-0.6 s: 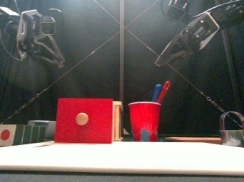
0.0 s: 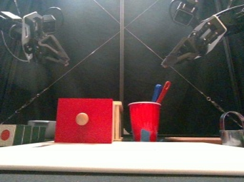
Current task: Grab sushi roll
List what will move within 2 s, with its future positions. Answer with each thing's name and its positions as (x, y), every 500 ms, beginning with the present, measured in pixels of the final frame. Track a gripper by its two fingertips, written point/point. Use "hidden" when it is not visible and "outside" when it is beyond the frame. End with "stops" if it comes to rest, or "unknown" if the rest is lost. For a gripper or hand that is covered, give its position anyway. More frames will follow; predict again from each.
left gripper: (66, 66)/(68, 64) (46, 86)/(57, 79) (27, 109)/(47, 100) (20, 127)/(39, 122) (18, 137)/(33, 138)
right gripper: (165, 67)/(162, 65) (165, 68)/(161, 65) (166, 73)/(162, 71) (165, 76)/(162, 74) (164, 76)/(161, 73)

